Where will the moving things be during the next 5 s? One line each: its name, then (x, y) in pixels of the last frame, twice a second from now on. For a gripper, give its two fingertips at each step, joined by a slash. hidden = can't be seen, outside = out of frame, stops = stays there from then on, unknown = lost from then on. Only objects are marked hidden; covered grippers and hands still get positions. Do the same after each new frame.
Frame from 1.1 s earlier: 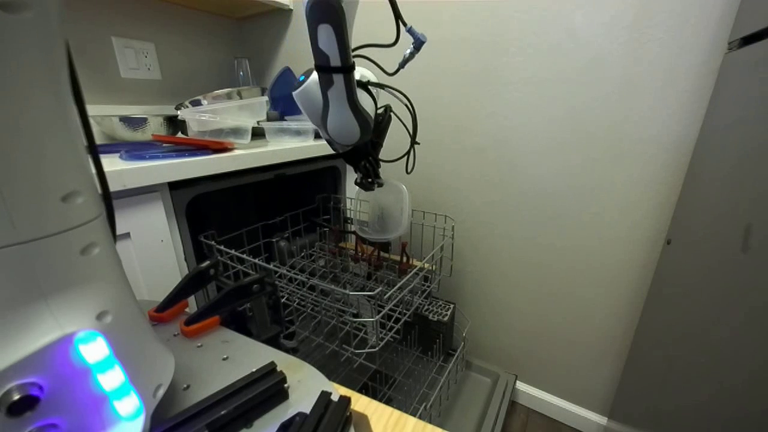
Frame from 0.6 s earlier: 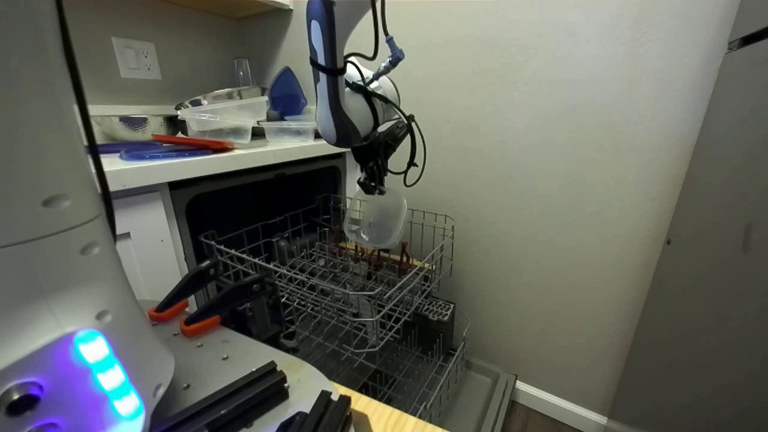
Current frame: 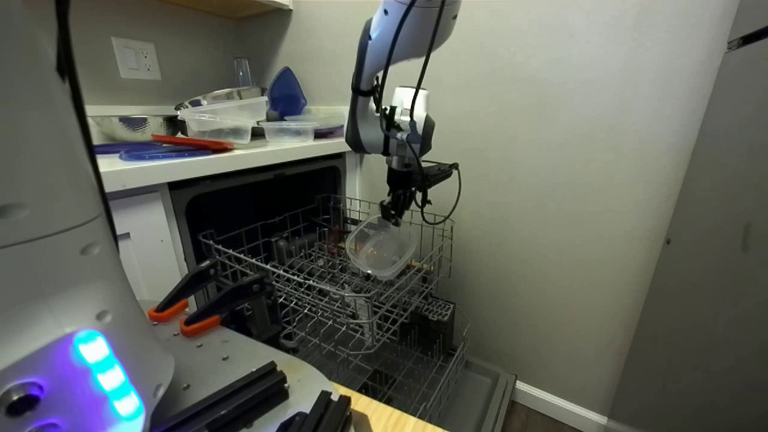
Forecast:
clear plastic tub: (380, 247) (385, 244) (389, 238) (376, 224) (362, 210) (348, 198) (333, 186) (317, 172) (287, 120) (258, 92) (248, 64)
gripper: (397, 226)/(395, 227) (404, 228)/(402, 229) (408, 221)/(405, 221) (389, 208)/(387, 208) (379, 198)/(377, 198) (378, 197)/(376, 197) (376, 195)/(374, 195) (333, 165)/(331, 163) (305, 128)/(302, 125) (274, 107)/(273, 103) (268, 79)/(267, 76)

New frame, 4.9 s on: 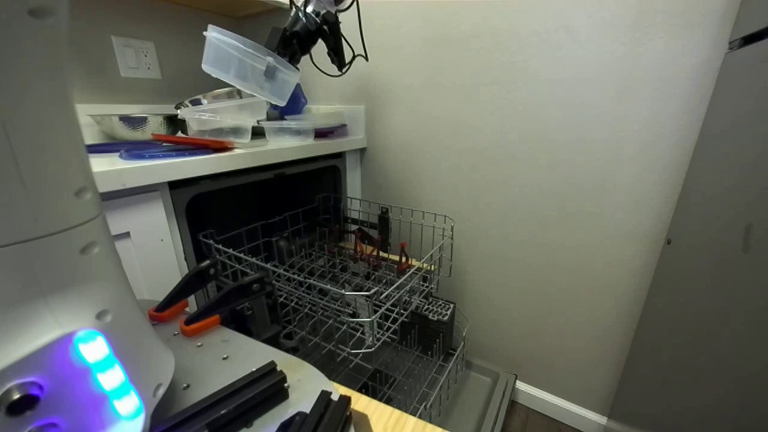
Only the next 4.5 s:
clear plastic tub: (250, 66) (240, 53) (239, 62) (245, 76) (240, 74) (233, 76) (232, 86) (230, 99) stops
clear rectangular plastic container: (223, 120) (223, 120) (223, 120) (223, 122) (229, 122) (235, 125) stops
gripper: (269, 83)/(267, 80) (259, 62)/(257, 59) (256, 69)/(254, 67) (266, 75)/(263, 73) (265, 72)/(263, 70) (257, 75)/(254, 74) (255, 83)/(252, 82) (258, 89)/(244, 82) (265, 82)/(243, 70) (266, 67)/(244, 55)

